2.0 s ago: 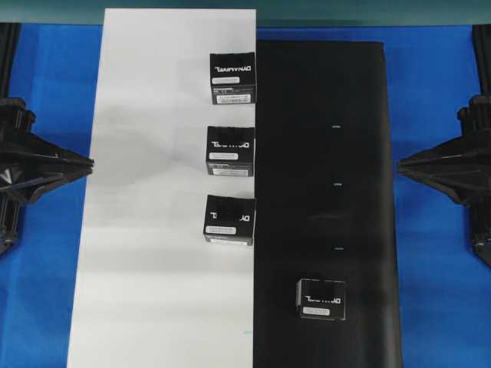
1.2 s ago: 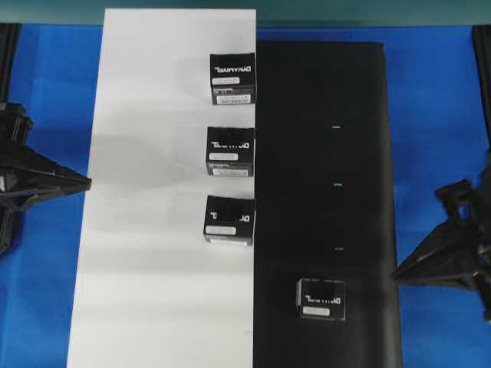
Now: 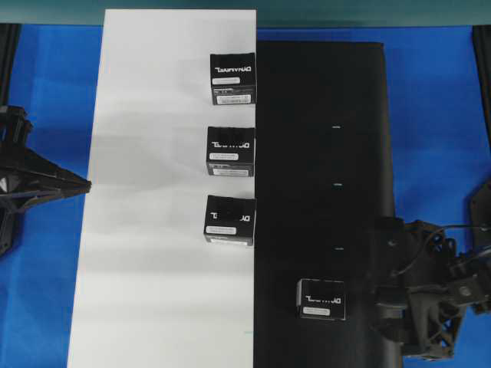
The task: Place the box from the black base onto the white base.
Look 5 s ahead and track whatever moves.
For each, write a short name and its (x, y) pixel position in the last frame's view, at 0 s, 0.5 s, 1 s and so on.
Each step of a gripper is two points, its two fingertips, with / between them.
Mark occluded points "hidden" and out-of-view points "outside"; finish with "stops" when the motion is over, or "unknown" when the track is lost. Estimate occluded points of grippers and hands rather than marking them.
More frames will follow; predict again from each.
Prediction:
black Dynamixel box: (321, 299) (321, 299) (321, 299) (321, 299) (322, 297) (320, 292) (301, 294) (280, 301) hidden hidden hidden
robot's left gripper: (84, 191)/(84, 191) (85, 191)/(85, 191) (84, 191)/(84, 191) (84, 192)/(84, 192) (82, 192)/(82, 192) (82, 191)/(82, 191) (83, 194)/(83, 194) (80, 193)/(80, 193) (77, 193)/(77, 193) (74, 193)/(74, 193) (71, 192)/(71, 192)
robot's right gripper: (373, 332)/(370, 274) (359, 342)/(357, 282) (337, 332)/(338, 274) (317, 331)/(318, 274) (314, 325)/(317, 283) (315, 314)/(320, 279) (299, 319)/(304, 278) (260, 325)/(264, 281) (231, 331)/(236, 288) (220, 333)/(225, 292) (221, 334)/(225, 293)

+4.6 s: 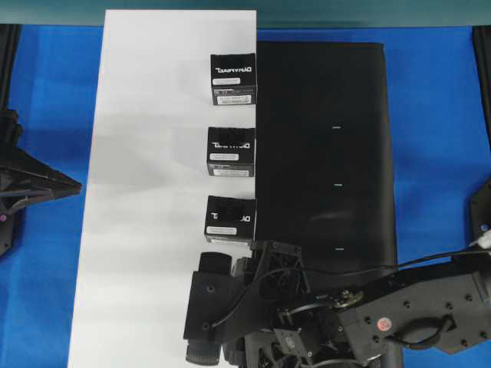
robot's left gripper: (73, 192)/(73, 192) (71, 192)/(71, 192) (71, 192)/(71, 192) (71, 193)/(71, 193) (70, 192)/(70, 192) (70, 192)/(70, 192) (70, 192)/(70, 192) (64, 193)/(64, 193) (59, 193)/(59, 193) stops
robot's right gripper: (221, 334)/(225, 293) (221, 333)/(225, 293) (214, 353)/(221, 284) (215, 336)/(224, 268) (215, 334)/(225, 261) (274, 310)/(280, 232) (350, 277)/(346, 200) (396, 261)/(388, 191) (426, 233)/(417, 165) (430, 226)/(422, 160) (430, 226)/(422, 160)

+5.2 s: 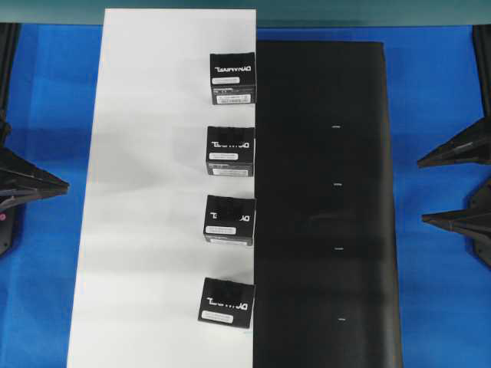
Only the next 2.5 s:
robot's right gripper: (430, 226)/(422, 160) (429, 227)/(422, 162) (432, 225)/(426, 162) (445, 222)/(437, 158) (449, 224)/(439, 159) (457, 221)/(446, 154)

